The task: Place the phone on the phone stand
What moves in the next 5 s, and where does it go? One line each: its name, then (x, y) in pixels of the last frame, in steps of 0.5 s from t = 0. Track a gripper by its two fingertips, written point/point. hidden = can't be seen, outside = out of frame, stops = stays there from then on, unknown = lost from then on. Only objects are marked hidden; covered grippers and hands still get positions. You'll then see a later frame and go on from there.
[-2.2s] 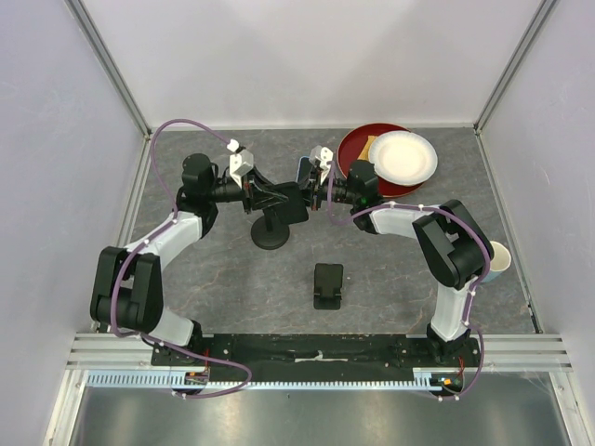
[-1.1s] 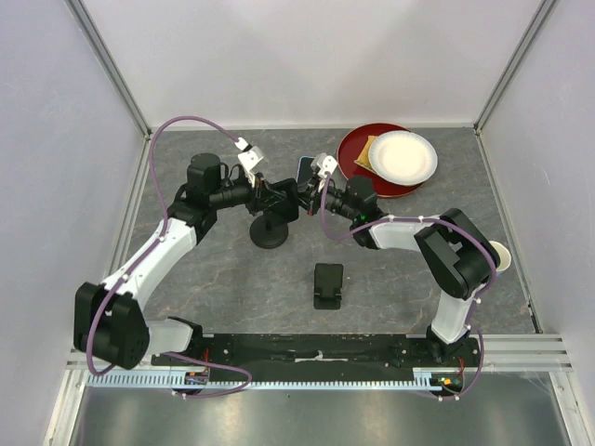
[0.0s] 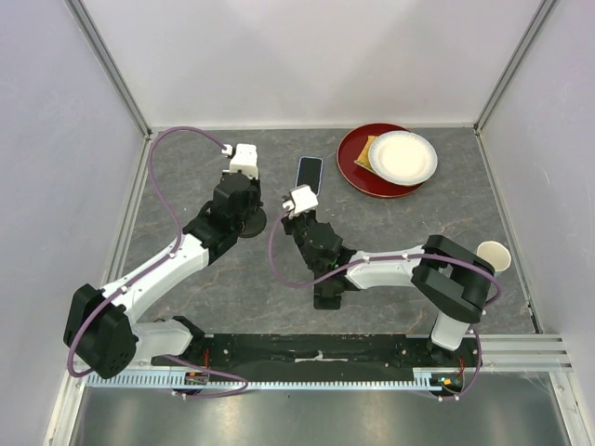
black phone stand with round base: (248, 203) (256, 212) (269, 231) (269, 227) (273, 231) (271, 229) (261, 220) (253, 215) (247, 213) (227, 204) (192, 181)
robot's left gripper: (251, 179)/(253, 179) (262, 194)/(264, 195) (275, 213)/(276, 215) (273, 212)/(275, 214) (275, 215)/(276, 217) (273, 213)/(274, 214) (257, 198)/(259, 199) (257, 197)/(259, 198) (254, 194)/(256, 195) (225, 183)/(227, 184) (181, 152)/(183, 152)
robot's right gripper: (286, 195)/(286, 195) (303, 179)/(315, 170) (300, 215)/(304, 196) (290, 225)/(290, 204) (280, 227)/(279, 211) (277, 224)/(276, 215) (263, 208)/(271, 201) (268, 209)/(282, 194) (304, 186)/(321, 172) stops

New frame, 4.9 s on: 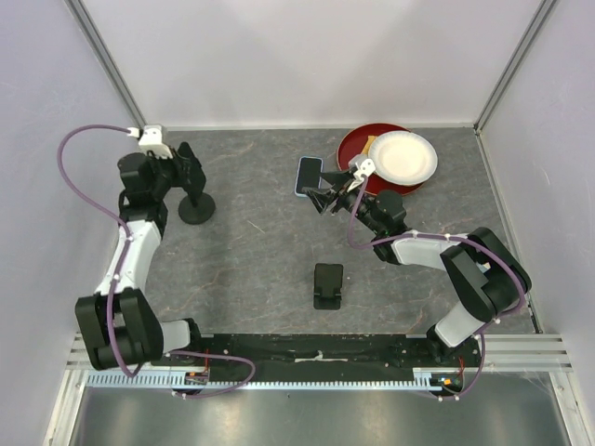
black phone stand with round base: (194, 184) (169, 155) (166, 153) (160, 152) stops
robot's left gripper: (187, 159)/(189, 159) (162, 131)/(164, 131) (157, 130)/(159, 130) (149, 130)/(151, 130) (122, 119)/(149, 121) (126, 150)/(151, 139) (213, 167)/(235, 164) (267, 178)/(288, 184) (259, 169)/(280, 176) (263, 175)/(283, 180) (266, 178)/(285, 182)
robot's right gripper: (304, 188)/(320, 173) (302, 188)/(318, 174) (298, 190)/(313, 175) (300, 188)/(314, 174) (300, 188)/(314, 173) (300, 185)/(314, 170) (302, 176)/(318, 165) (303, 165)/(324, 162) (292, 183)/(319, 183) (300, 185)/(326, 186) (295, 186)/(322, 187)

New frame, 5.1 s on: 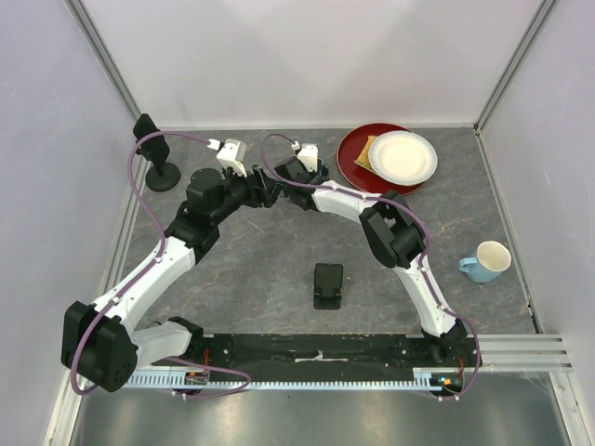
small black folding phone stand: (328, 286) (328, 286) (328, 286) (328, 286) (328, 286) (328, 286) (328, 286) (329, 286) (317, 276) (268, 244) (201, 221)
robot's left gripper: (266, 178)/(285, 182) (267, 179)/(286, 183) (268, 180)/(286, 184) (270, 183)/(287, 186) (300, 196)/(313, 209) (318, 219)/(324, 241) (325, 254)/(331, 270) (325, 265)/(327, 271) (320, 263)/(320, 263) (270, 226)/(270, 226) (184, 202)/(184, 202)
robot's right gripper: (295, 186)/(322, 187) (298, 184)/(323, 185) (298, 185)/(320, 184) (299, 191)/(321, 187) (303, 193)/(324, 186) (302, 196)/(324, 187) (302, 198)/(324, 188) (302, 198)/(324, 187) (302, 199)/(324, 188) (304, 194)/(327, 183) (306, 183)/(329, 171)

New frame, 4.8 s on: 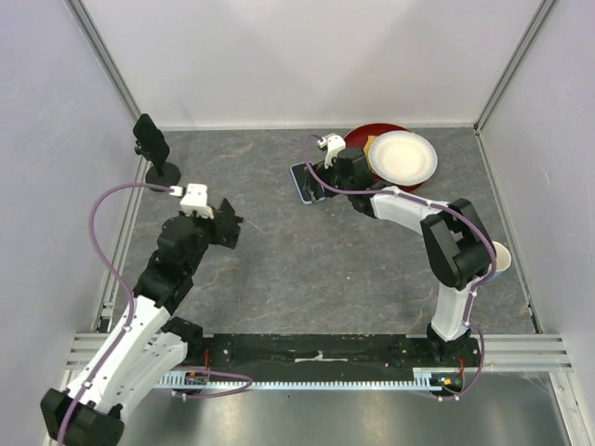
small black folding phone stand: (223, 224) (173, 218) (158, 213) (158, 209) (160, 208) (158, 210) hidden hidden (158, 210) stops
robot's left gripper: (220, 211)/(220, 211) (169, 202)/(169, 202) (155, 198)/(155, 198) (148, 193)/(148, 193) (147, 191)/(147, 191) (140, 194)/(143, 193) (126, 201)/(141, 194) (155, 191)/(173, 181) (220, 189)/(242, 184) (245, 190)/(266, 189) (238, 199)/(257, 189)
robot's right gripper: (307, 188)/(330, 177) (305, 185)/(328, 173) (304, 188)/(326, 174) (304, 188)/(326, 174) (304, 188)/(326, 173) (303, 187)/(325, 173) (302, 188)/(324, 173) (302, 188)/(324, 174) (306, 187)/(329, 175) (312, 187)/(338, 181) (297, 196)/(322, 188)

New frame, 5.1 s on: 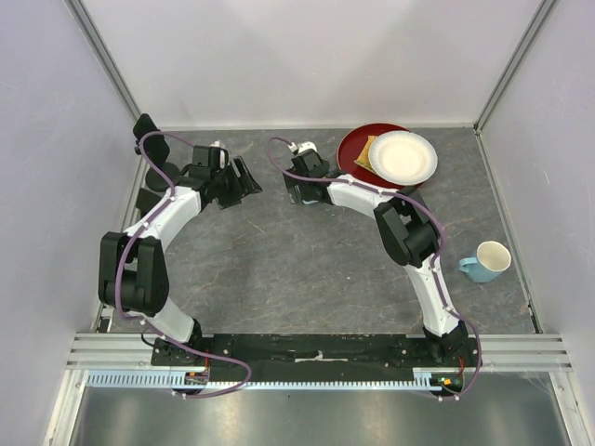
phone in light blue case: (308, 183) (308, 183) hidden (309, 183) (309, 183) (308, 184) (310, 190) (310, 202) (297, 204) (288, 207) (278, 200)
robot's left gripper: (242, 200)/(260, 190) (247, 204)/(265, 193) (254, 208)/(273, 198) (256, 211)/(275, 200) (257, 211)/(275, 201) (257, 213)/(276, 202) (254, 210)/(272, 199) (271, 201)/(283, 194) (270, 207)/(283, 197) (274, 204)/(278, 202) (266, 194)/(267, 194)
robot's right gripper: (298, 195)/(323, 187) (299, 194)/(324, 185) (302, 196)/(326, 184) (304, 193)/(328, 182) (299, 190)/(323, 179) (299, 186)/(318, 178) (300, 189)/(318, 181) (302, 204)/(319, 194) (289, 209)/(303, 195) (284, 214)/(294, 199) (277, 209)/(293, 191)

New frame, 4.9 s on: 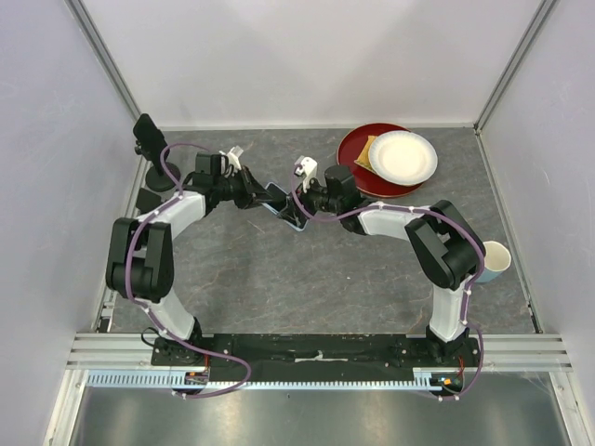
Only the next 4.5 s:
phone in light blue case: (284, 206) (246, 173) (251, 174) (252, 168) (260, 170) (267, 175) (269, 177) (272, 179) (280, 185) (286, 217)
robot's left gripper: (273, 199)/(274, 198) (232, 173)/(233, 173) (234, 170)/(234, 169) (238, 170)/(238, 170) (246, 172)/(246, 172) (251, 177)/(251, 177) (254, 178)/(254, 178) (243, 182)/(247, 179) (220, 172)/(229, 166) (285, 182)/(293, 186)
robot's right gripper: (280, 213)/(294, 196) (271, 185)/(288, 175) (267, 183)/(275, 180) (267, 187)/(271, 187) (270, 191)/(274, 191) (279, 180)/(282, 179) (284, 181)/(285, 181) (288, 181)/(288, 181) (296, 186)/(297, 185) (302, 216)/(303, 214)

